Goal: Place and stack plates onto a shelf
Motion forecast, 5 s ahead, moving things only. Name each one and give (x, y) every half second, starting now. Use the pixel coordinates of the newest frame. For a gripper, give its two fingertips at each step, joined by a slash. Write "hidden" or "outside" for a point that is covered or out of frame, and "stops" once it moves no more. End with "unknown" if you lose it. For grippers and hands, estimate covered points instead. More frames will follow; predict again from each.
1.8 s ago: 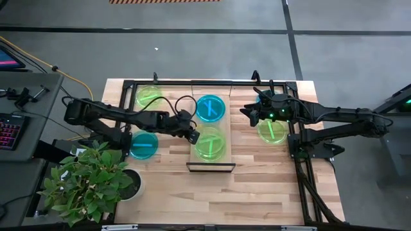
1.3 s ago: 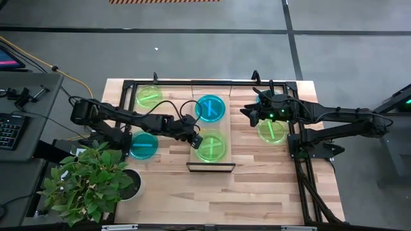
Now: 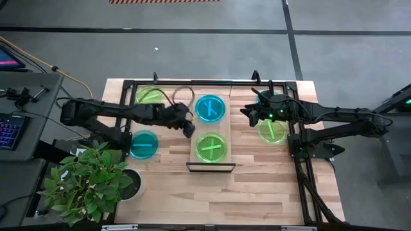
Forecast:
blue translucent plate: (270, 103) (270, 103) (270, 103) (270, 103) (270, 103) (270, 103) (270, 103) (271, 104) (257, 113) (234, 116) (212, 110)
robot's left gripper: (189, 122)/(194, 126) (184, 100)/(187, 104) (179, 102)/(180, 106) stops
robot's right gripper: (241, 110)/(244, 107) (239, 111)/(243, 108) (239, 111)/(243, 108) (246, 120)/(252, 119) (254, 111)/(260, 108) (259, 110)/(264, 107) (262, 111)/(264, 110) (265, 110)/(265, 110) (257, 115)/(257, 115) (227, 132)/(227, 132) (215, 120)/(215, 120)

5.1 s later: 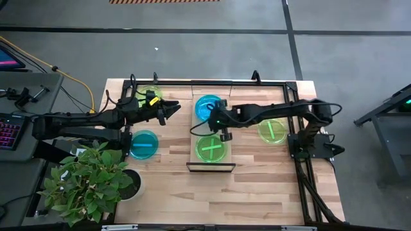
robot's left gripper: (179, 102)/(180, 106) (179, 102)/(180, 106) (179, 102)/(180, 106) (179, 102)/(180, 106) (178, 102)/(180, 106) (173, 99)/(177, 102) (157, 104)/(162, 107) (154, 102)/(160, 106) (152, 103)/(158, 107) (156, 105)/(156, 105) (162, 103)/(162, 103)
robot's right gripper: (215, 121)/(215, 121) (213, 119)/(213, 119) (213, 118)/(213, 115) (220, 121)/(221, 113) (235, 123)/(238, 118) (236, 118)/(240, 114) stops

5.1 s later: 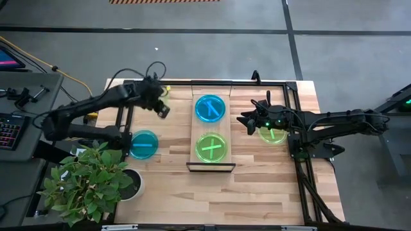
green translucent plate: (155, 96) (191, 135) (204, 138) (209, 146) stops
robot's left gripper: (164, 106)/(164, 106) (181, 143)/(181, 143) (188, 143)/(188, 143) (191, 149)/(191, 149) (199, 148)/(196, 152) (195, 144)/(191, 150) (190, 143)/(190, 145) (191, 150)/(191, 150) (195, 149)/(195, 149) (195, 135)/(195, 135) (192, 116)/(192, 116)

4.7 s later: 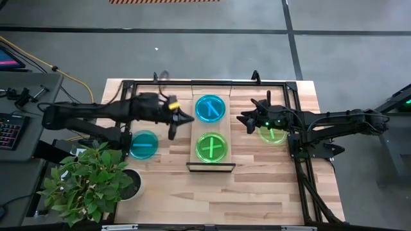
blue translucent plate: (143, 145) (143, 145) (143, 145) (143, 145) (143, 145) (143, 145) (143, 145) (148, 146) (161, 136) (185, 110) (195, 103)
robot's left gripper: (194, 121)/(194, 121) (191, 116)/(191, 116) (191, 115)/(191, 115) (167, 127)/(167, 132) (161, 136)/(158, 140) (157, 138)/(154, 142) (156, 140)/(154, 143) (154, 141)/(153, 142) (165, 125)/(165, 125) (173, 95)/(173, 95) (183, 106)/(183, 106)

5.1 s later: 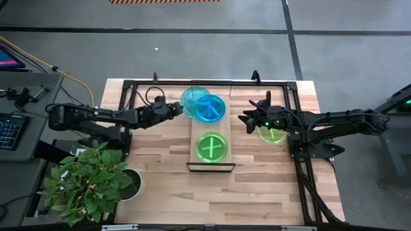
blue translucent plate: (196, 103) (205, 104) (209, 106) (210, 108) stops
robot's left gripper: (183, 107)/(183, 107) (195, 107)/(195, 107) (195, 109)/(196, 109) (196, 106)/(200, 106) (199, 108)/(203, 109) (199, 109)/(203, 111) (193, 98)/(195, 102) (180, 94)/(180, 97) stops
robot's right gripper: (238, 116)/(243, 112) (238, 116)/(243, 112) (239, 117)/(243, 113) (239, 117)/(243, 113) (239, 117)/(243, 113) (239, 116)/(243, 113) (239, 117)/(243, 113) (238, 116)/(243, 113) (253, 141)/(258, 140) (262, 143)/(268, 139) (264, 144)/(270, 138)

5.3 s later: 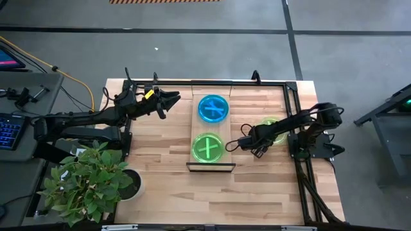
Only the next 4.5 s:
robot's right gripper: (265, 143)/(270, 137) (272, 138)/(272, 138) (265, 140)/(265, 139) (266, 136)/(266, 136) (261, 144)/(266, 139) (264, 142)/(267, 137) (269, 139)/(269, 139) (263, 132)/(263, 132) (259, 137)/(260, 135) (256, 136)/(261, 132)

